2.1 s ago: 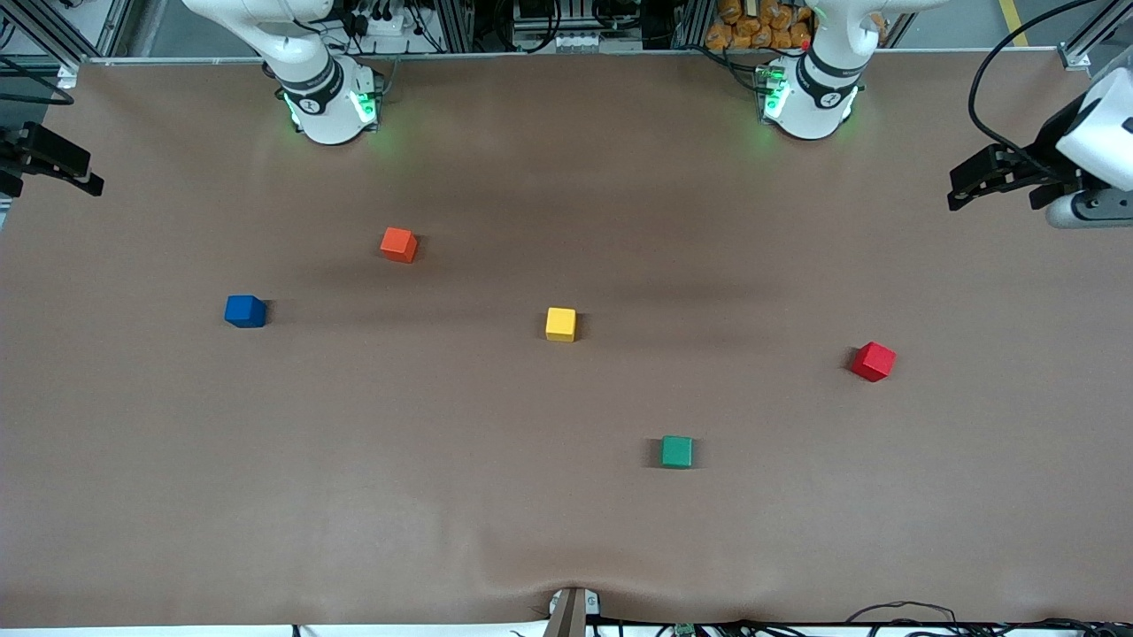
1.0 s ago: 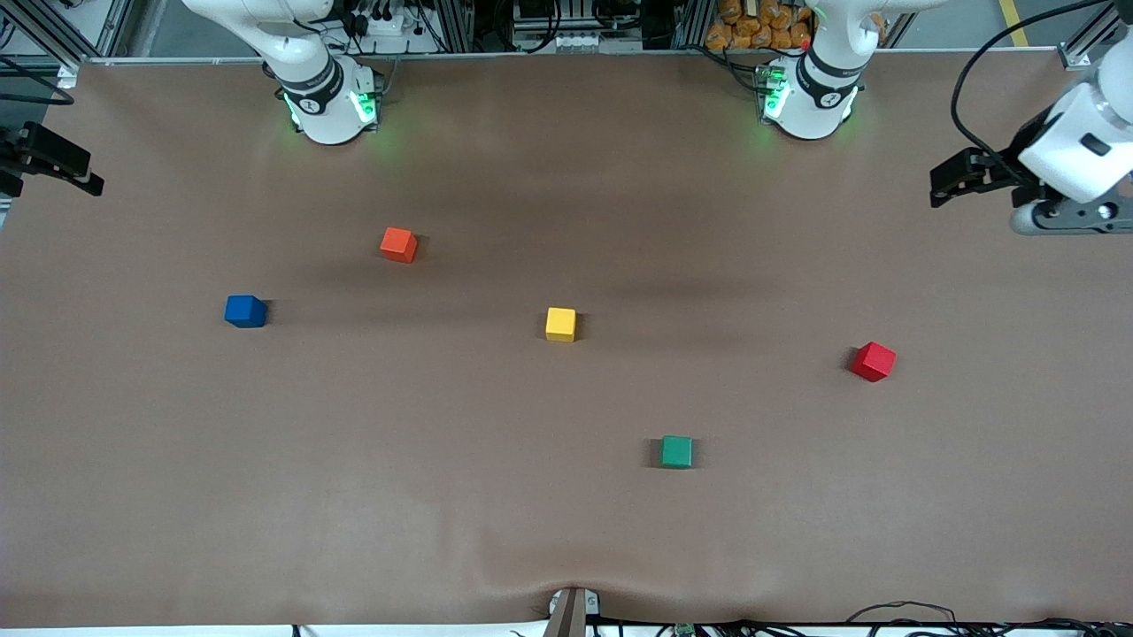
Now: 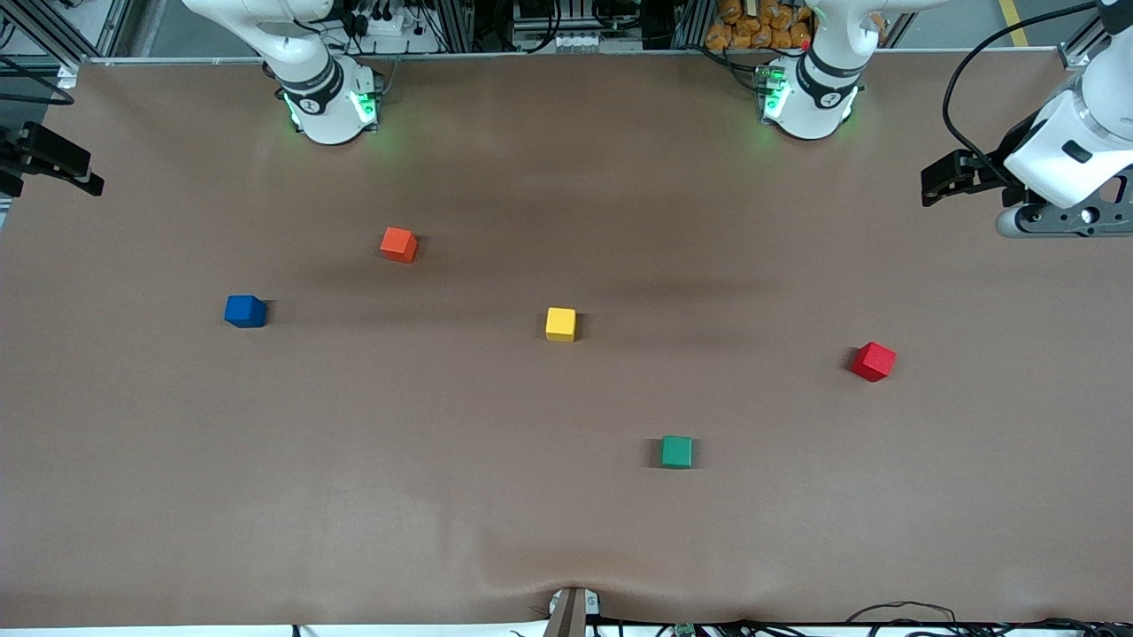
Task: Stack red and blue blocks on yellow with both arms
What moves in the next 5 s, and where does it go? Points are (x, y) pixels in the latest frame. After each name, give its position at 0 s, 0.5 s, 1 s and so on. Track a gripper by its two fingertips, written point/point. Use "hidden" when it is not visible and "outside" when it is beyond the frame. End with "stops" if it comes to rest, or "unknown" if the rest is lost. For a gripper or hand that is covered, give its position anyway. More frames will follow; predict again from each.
robot's left gripper: (929, 204)/(1003, 202) (924, 209)/(998, 207) (912, 211)/(985, 211) (881, 222)/(952, 222) (846, 222)/(916, 222) (819, 224)/(887, 222) (793, 234)/(860, 230) (779, 246)/(845, 243) (775, 259)/(841, 256) (774, 266)/(839, 263) (775, 270)/(840, 267)

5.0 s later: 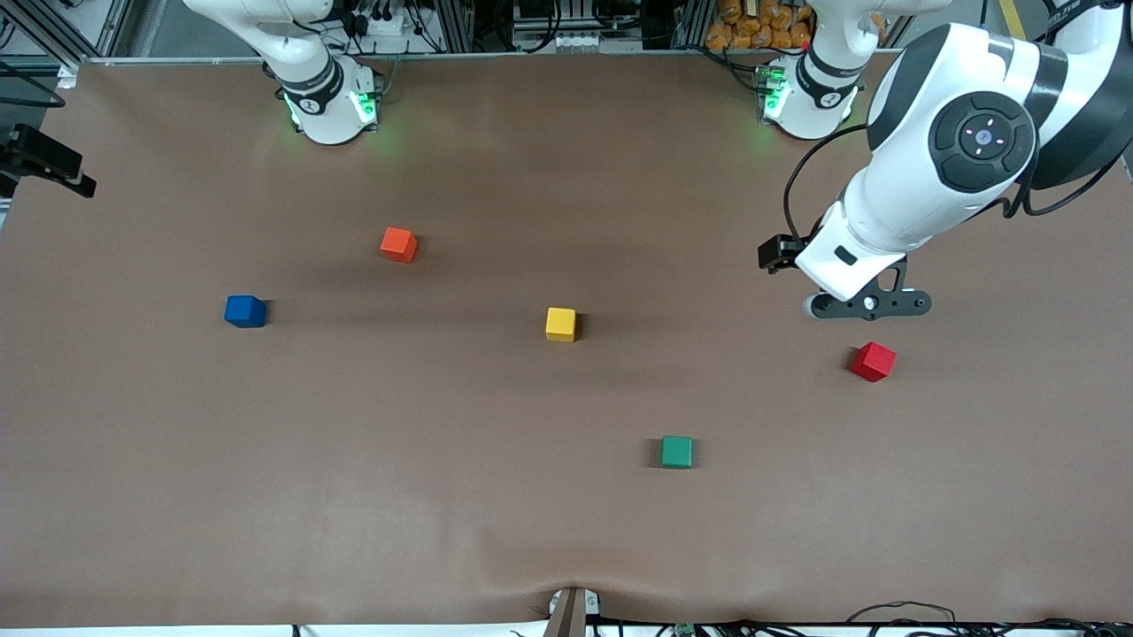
red cube: (873, 361) (873, 361) (873, 361) (873, 361) (873, 361) (873, 361) (873, 361) (873, 361) (870, 362) (846, 360) (796, 348)
robot's left gripper: (775, 270)/(840, 267) (774, 271)/(838, 264) (774, 271)/(840, 264) (760, 302)/(822, 295) (831, 334)/(889, 332) (851, 336)/(903, 341) (859, 338)/(907, 354) (859, 344)/(905, 364) (856, 348)/(893, 364) (853, 355)/(881, 366) (786, 342)/(815, 352)

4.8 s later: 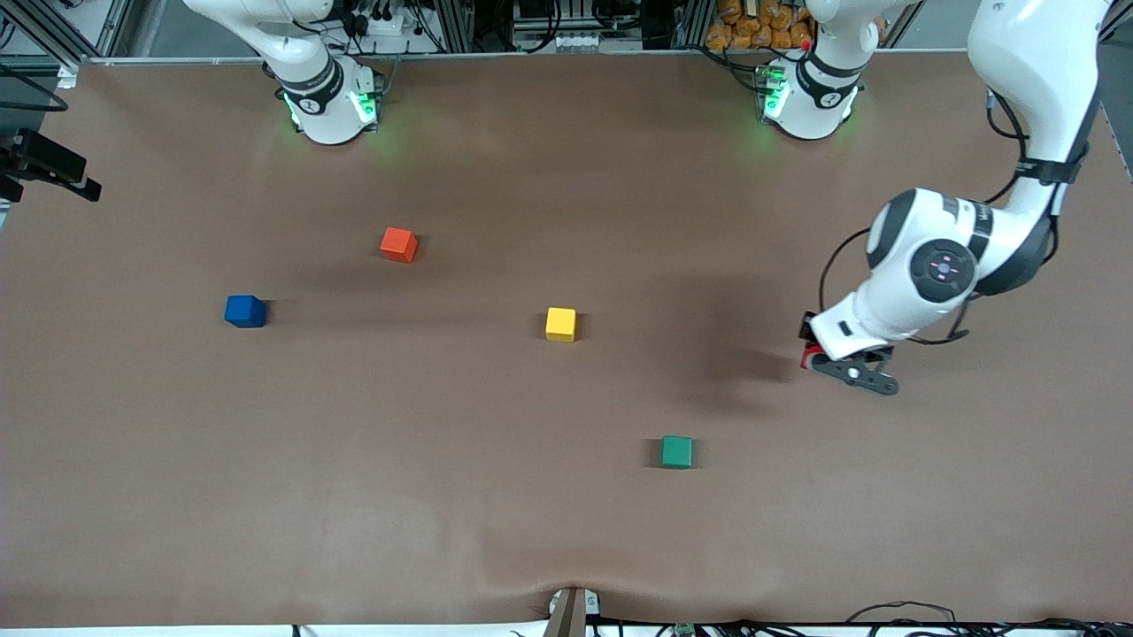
red cube: (820, 356) (751, 334) (672, 321) (610, 315) (576, 313) (565, 313) stops
robot's left gripper: (811, 346)/(840, 356) (731, 327)/(760, 339) (648, 311)/(676, 321) (579, 298)/(608, 305) (559, 303)/(587, 306) (553, 305)/(580, 307) (550, 306)/(578, 308) (546, 305)/(573, 306) (547, 308)/(575, 309) (543, 308)/(578, 309) (530, 307)/(578, 308)
robot's right gripper: (23, 195)/(96, 194) (26, 198)/(99, 197) (29, 201)/(102, 200) (42, 213)/(113, 212) (65, 232)/(131, 232) (81, 246)/(145, 246) (85, 252)/(147, 252) (83, 253)/(143, 251) (95, 286)/(154, 284) (123, 289)/(179, 287) (141, 290)/(194, 288)

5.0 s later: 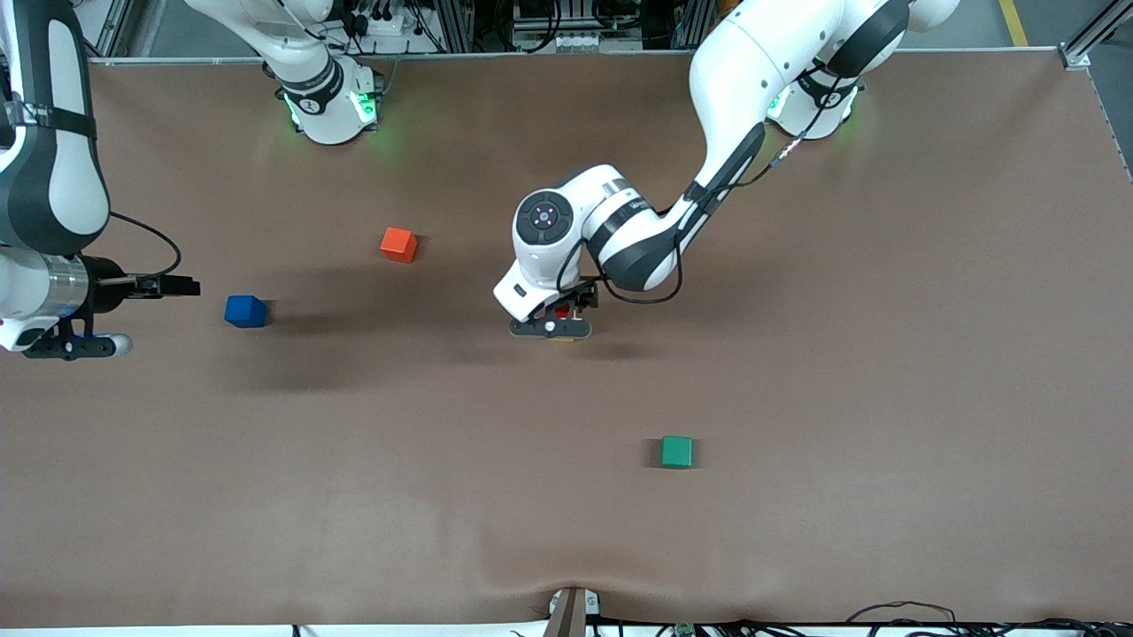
blue cube: (246, 311) (246, 311) (246, 311) (246, 311) (246, 311) (246, 311) (246, 311) (249, 307) (244, 300) (285, 305) (353, 309)
robot's left gripper: (530, 306)/(578, 307) (555, 298)/(611, 292) (683, 287)/(749, 274) (852, 247)/(923, 231) (944, 234)/(1018, 222) (982, 234)/(1057, 220) (984, 237)/(1060, 225) (964, 229)/(1040, 223) (957, 230)/(1033, 228) stops
robot's right gripper: (142, 290)/(195, 288) (167, 303)/(217, 302) (187, 307)/(235, 305) (198, 309)/(243, 305) (208, 309)/(251, 304) (211, 309)/(253, 304) (228, 308)/(254, 305) (233, 304)/(258, 301) (223, 296)/(249, 291) (265, 302)/(292, 292) (335, 301)/(366, 293)

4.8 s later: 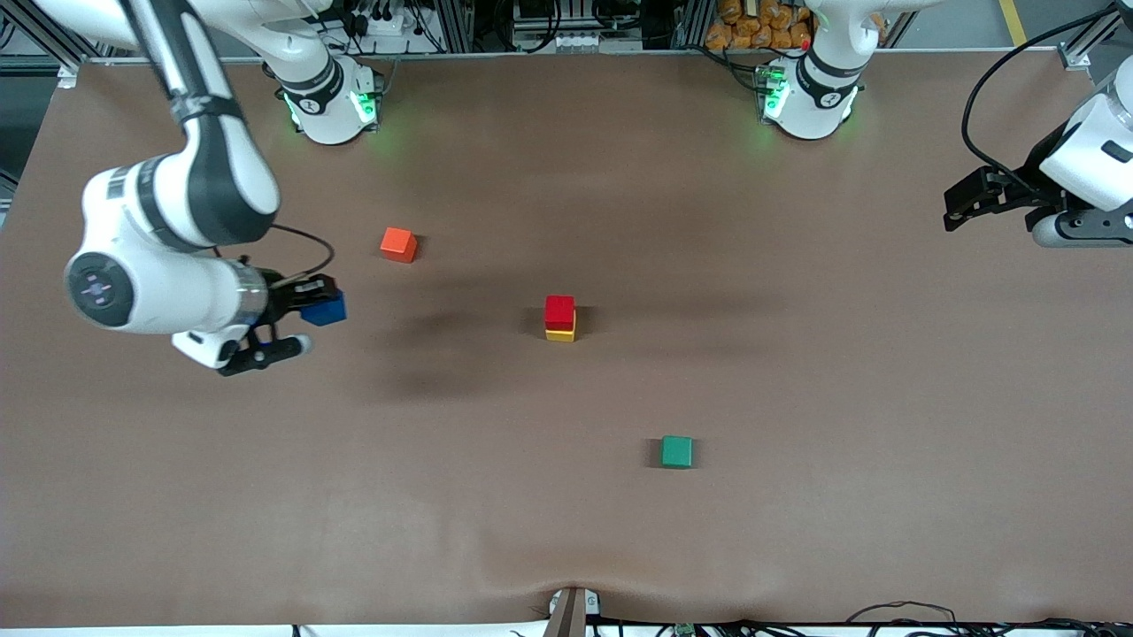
blue cube: (322, 308) (407, 311) (460, 312) (512, 313) (555, 312) (559, 306) stops
robot's left gripper: (952, 229)/(1028, 227) (951, 231)/(1027, 230) (951, 234)/(1026, 233) (949, 236)/(1025, 235) (949, 237)/(1024, 236) (951, 242)/(1027, 241) (949, 252)/(1024, 251) (946, 261)/(1020, 261) stops
robot's right gripper: (305, 303)/(335, 294) (388, 304)/(420, 298) (478, 322)/(510, 321) (523, 309)/(554, 312) (537, 300)/(566, 303) (542, 296)/(572, 298) (549, 295)/(578, 297) (548, 297)/(576, 299) (537, 296)/(586, 298) (541, 292)/(592, 298) (445, 297)/(500, 311)

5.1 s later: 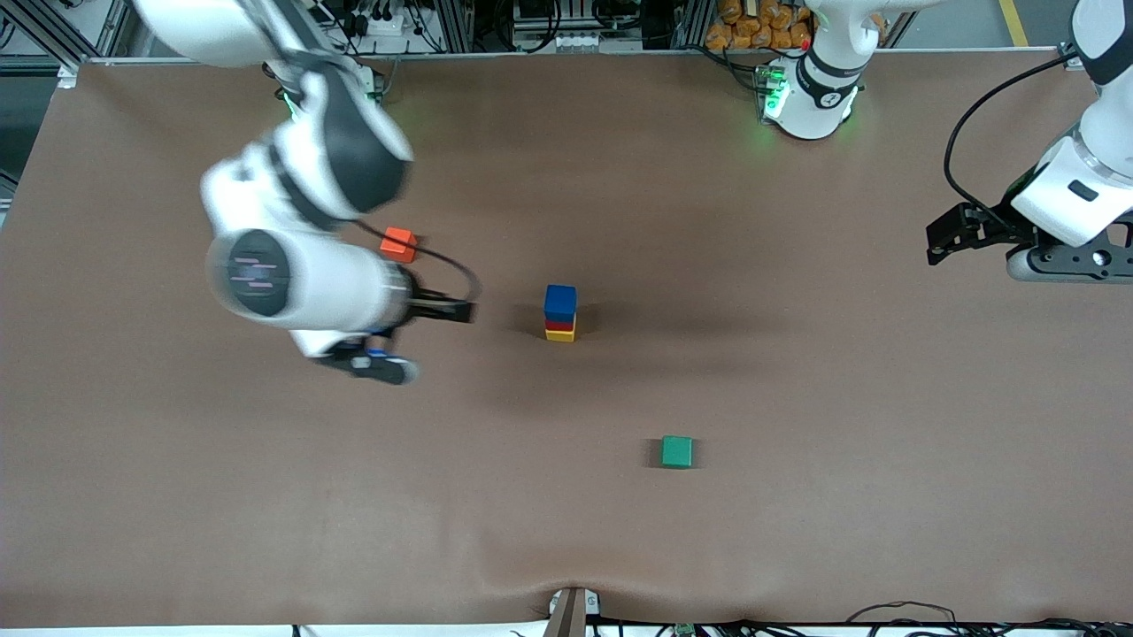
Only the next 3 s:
robot's left gripper: (935, 262)/(1009, 264) (939, 239)/(1015, 240) (946, 224)/(1026, 226) (955, 219)/(1037, 222) (959, 208)/(1041, 211) (962, 196)/(1042, 199) (966, 180)/(1048, 183)
robot's right gripper: (406, 296)/(463, 309) (210, 280)/(269, 294) (63, 243)/(137, 256) (71, 215)/(142, 227) (76, 197)/(147, 208) (58, 194)/(132, 203) (54, 199)/(130, 204)

